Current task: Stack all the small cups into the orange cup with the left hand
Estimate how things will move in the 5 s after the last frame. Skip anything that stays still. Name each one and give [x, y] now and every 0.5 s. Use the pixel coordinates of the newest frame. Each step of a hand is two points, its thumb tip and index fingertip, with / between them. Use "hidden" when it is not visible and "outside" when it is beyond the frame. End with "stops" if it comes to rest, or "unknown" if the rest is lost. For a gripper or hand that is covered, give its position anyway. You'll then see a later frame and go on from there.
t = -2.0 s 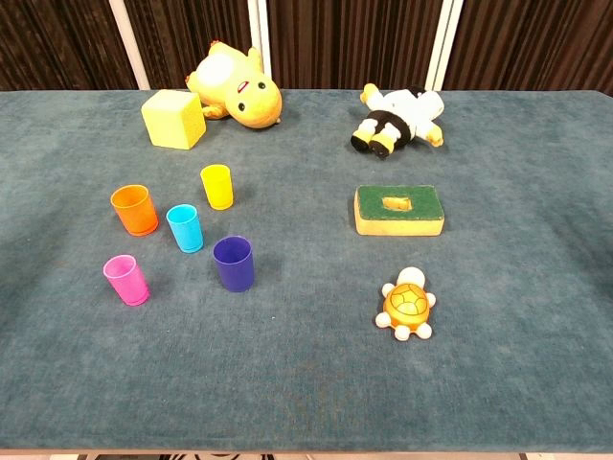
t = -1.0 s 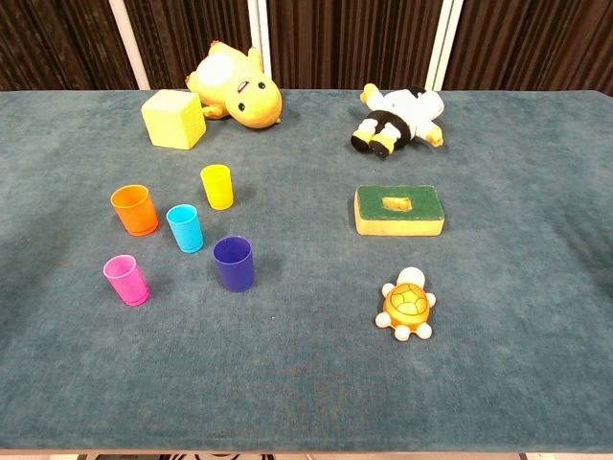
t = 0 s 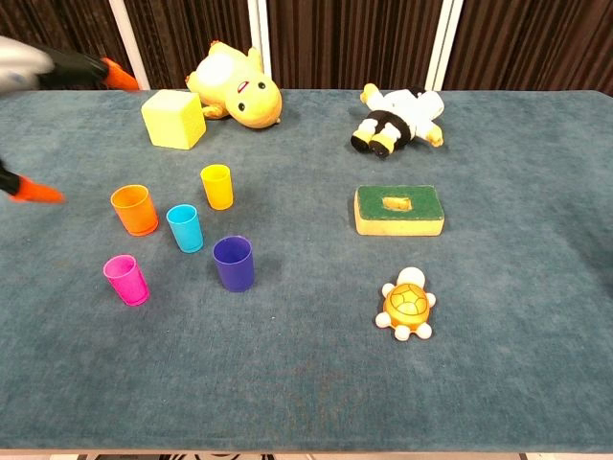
dark blue cup: [234, 264] [234, 264] [234, 264] [234, 264] [228, 264] [208, 214] [125, 124] [96, 159] [120, 176] [130, 189] [133, 209]
left robot hand: [63, 198]/[137, 87] [142, 246]/[220, 162] [185, 264]/[246, 207] [202, 272]/[250, 231] [210, 273]/[241, 243] [194, 222]/[220, 194] [110, 132]/[135, 100] [81, 165]/[104, 139] [107, 183]/[127, 158] [108, 195]/[139, 158] [90, 214]/[149, 146]

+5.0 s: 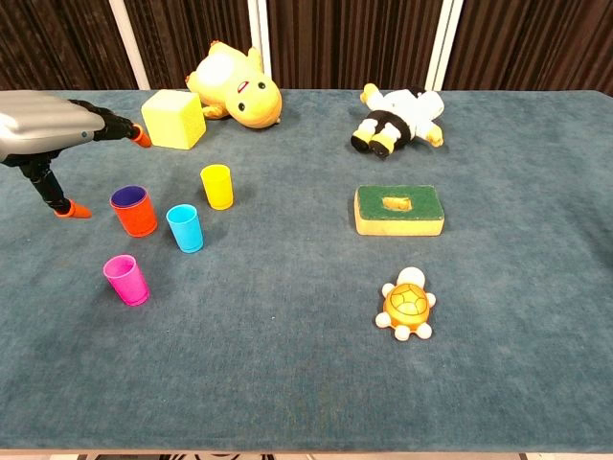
yellow cup: [217, 187] [217, 187] [217, 187] [217, 187] [217, 185] [212, 167] [153, 118] [100, 149] [108, 180] [128, 186] [129, 209]
left robot hand: [90, 214]/[149, 146] [131, 171]/[178, 94] [189, 194]/[227, 141] [208, 192]/[231, 163] [211, 188]/[227, 168] [206, 171]/[221, 152] [147, 122]/[166, 98] [89, 153]/[111, 133] [98, 184]/[120, 164] [119, 194]/[145, 172] [127, 194]/[170, 149]

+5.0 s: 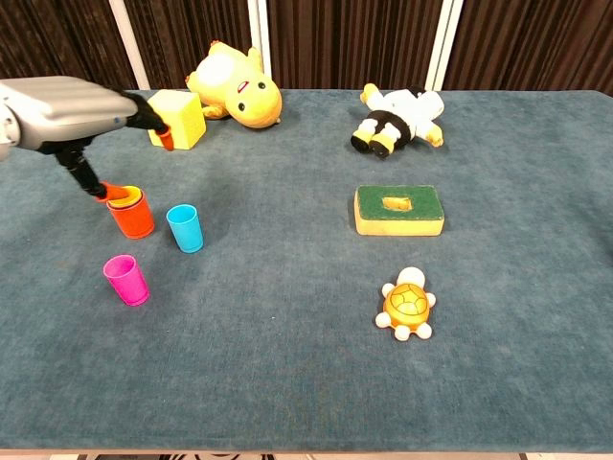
light blue cup: [185, 228] [185, 228] [185, 228] [183, 220] [159, 171] [114, 166] [108, 181] [129, 208] [129, 208] [129, 208] hidden
left robot hand: [127, 194]/[170, 149] [164, 219]/[199, 185] [173, 227]/[198, 204] [173, 220]/[194, 200] [147, 171]/[169, 150] [102, 166]/[123, 148] [97, 181]/[118, 163] [106, 195]/[148, 157] [113, 205]/[166, 157] [88, 247]/[141, 211] [94, 277]/[139, 246]

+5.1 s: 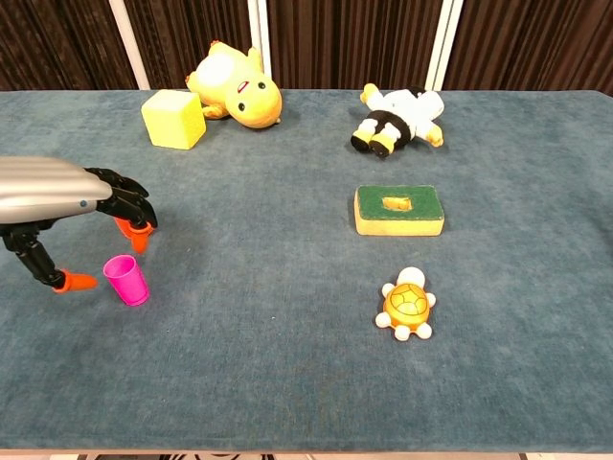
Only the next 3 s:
pink cup: [126, 280] [129, 271] [134, 221] [108, 153] [103, 160] [120, 185] [128, 207]
left robot hand: [97, 283]/[140, 252] [115, 272]/[141, 257] [120, 220]/[145, 205] [95, 152]/[115, 137] [92, 160]/[109, 145] [99, 181]/[130, 151] [95, 197]/[147, 144]

